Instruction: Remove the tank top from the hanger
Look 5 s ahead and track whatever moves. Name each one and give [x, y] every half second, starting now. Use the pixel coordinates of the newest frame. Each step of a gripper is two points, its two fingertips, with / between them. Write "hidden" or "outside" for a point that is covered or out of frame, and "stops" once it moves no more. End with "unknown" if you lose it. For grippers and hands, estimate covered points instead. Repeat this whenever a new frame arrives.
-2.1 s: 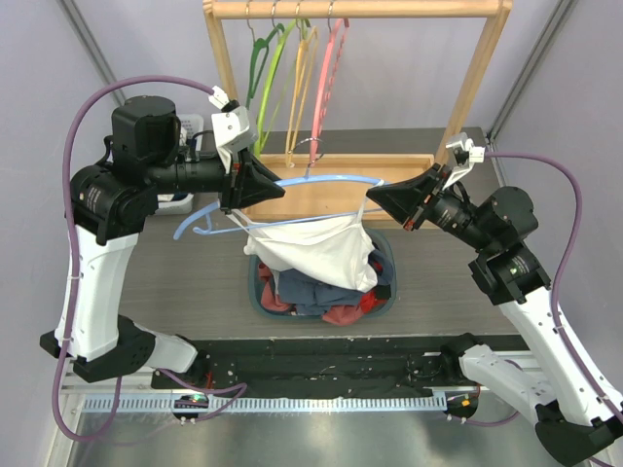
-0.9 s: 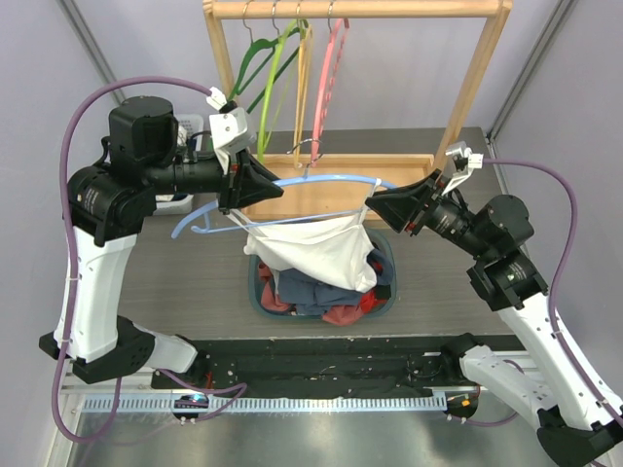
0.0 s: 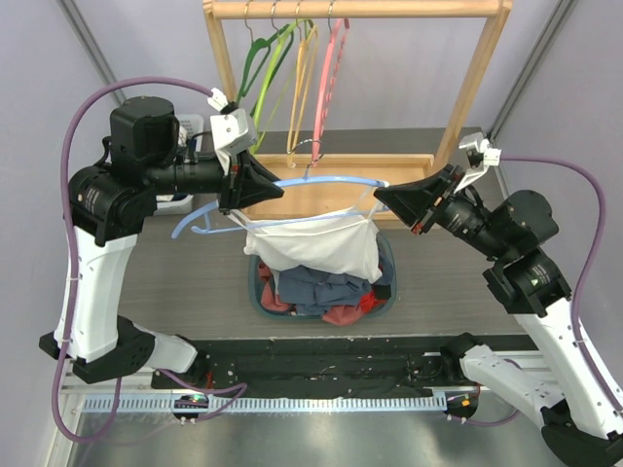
white tank top: [316, 242] [317, 240] [308, 258] [308, 261] [309, 261] [311, 260] [313, 260] [313, 258] stops
light blue hanger: [295, 200] [282, 208] [283, 205] [318, 198] [319, 213] [336, 214] [354, 214] [358, 208] [361, 202] [364, 198] [365, 198]
robot's left gripper: [282, 186]/[284, 191] [268, 195]/[269, 201] [269, 191]/[271, 197] [301, 181]/[301, 187] [302, 196]/[301, 201] [301, 197]/[300, 206] [266, 147]/[287, 188] [253, 179]/[278, 211] [270, 172]/[291, 194] [284, 167]/[303, 188] [299, 172]/[309, 185]
robot's right gripper: [378, 189]/[378, 189] [401, 183]/[401, 183] [396, 221]/[417, 211] [413, 218]/[444, 185] [380, 238]/[392, 205] [379, 230]/[380, 226] [407, 230]/[409, 225] [411, 222]/[413, 217] [409, 218]/[412, 214] stops

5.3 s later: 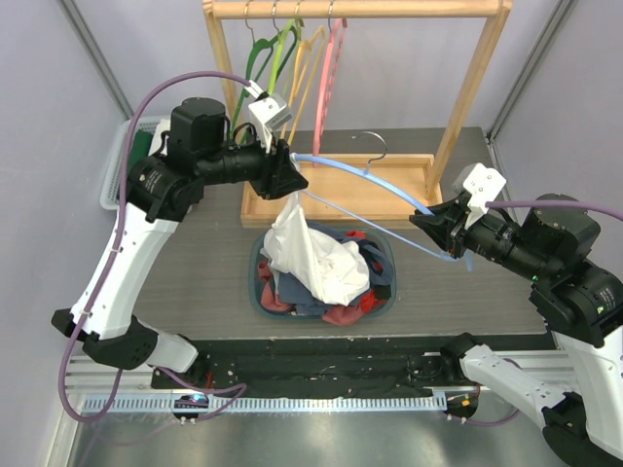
white tank top: [312, 255] [312, 255] [313, 247] [317, 242] [319, 239] [320, 238] [320, 237] [320, 232] [319, 261] [323, 267] [330, 272]
light blue hanger: [365, 197] [366, 197] [379, 205] [400, 221] [423, 229] [450, 221] [477, 213] [475, 192] [467, 178] [455, 184] [440, 189]
robot's left gripper: [301, 173]/[308, 183] [302, 176]/[302, 176] [297, 161]/[297, 161] [309, 148]/[310, 148] [331, 149]/[331, 149] [309, 139]/[310, 140] [302, 145]/[302, 145] [323, 143]/[323, 144] [325, 230]/[325, 231] [336, 247]/[336, 247] [335, 268]/[335, 269]
robot's right gripper: [411, 214]/[414, 210] [411, 216]/[414, 212] [424, 224]/[427, 220] [443, 246]/[446, 241] [470, 260]/[473, 256] [466, 256]/[470, 253] [525, 278]/[530, 273] [508, 223]/[513, 221] [494, 205]/[499, 203] [476, 208]/[481, 207] [457, 209]/[462, 207]

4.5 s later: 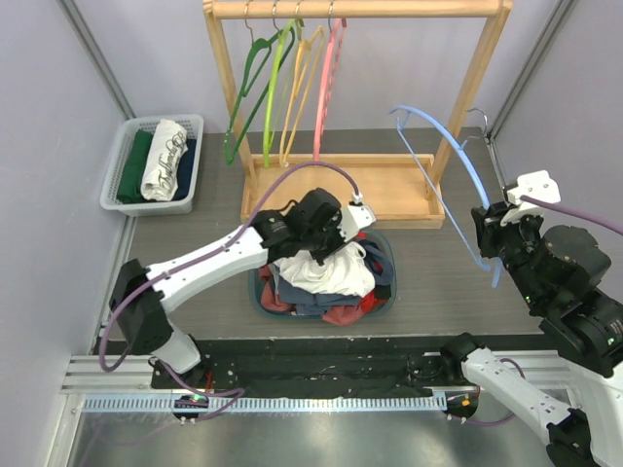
white tank top: [323, 268] [331, 272] [326, 278] [317, 280] [316, 278] stops
light blue hanger: [454, 185] [438, 190] [435, 180] [434, 156] [424, 126] [414, 96] [402, 73] [396, 68] [391, 72] [386, 72] [399, 75]
robot's left gripper: [336, 250]/[336, 251] [335, 268]/[336, 269] [319, 249]/[336, 278] [307, 230]/[326, 264] [284, 175]/[310, 219] [219, 155]/[254, 202] [226, 156]/[259, 202] [221, 152]/[256, 197] [219, 152]/[254, 196] [218, 152]/[253, 195] [227, 150]/[261, 192]
robot's right gripper: [475, 208]/[480, 206] [455, 208]/[460, 207] [451, 199]/[456, 198] [460, 180]/[465, 179] [458, 150]/[463, 149] [423, 109]/[428, 107] [427, 86]/[433, 84] [416, 81]/[421, 80] [409, 90]/[414, 88] [404, 95]/[408, 93] [386, 149]/[426, 137]

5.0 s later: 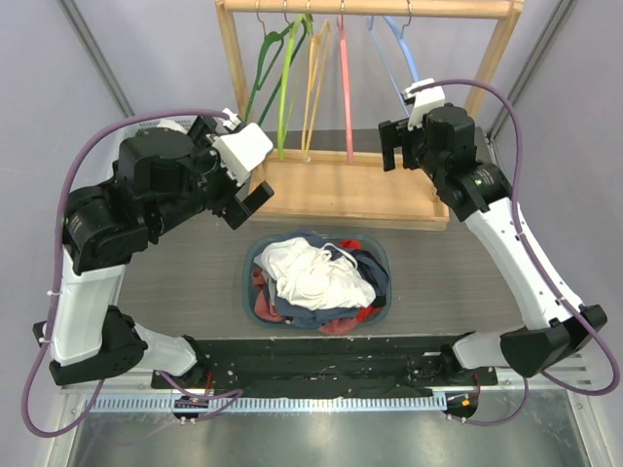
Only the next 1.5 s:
robot's left gripper: [226, 150]/[261, 192] [226, 150]/[262, 190] [163, 142]/[208, 157] [169, 189]/[207, 195]
robot's right gripper: [386, 147]/[425, 136] [411, 156]/[456, 144] [438, 197]/[483, 194] [442, 216]/[486, 217]

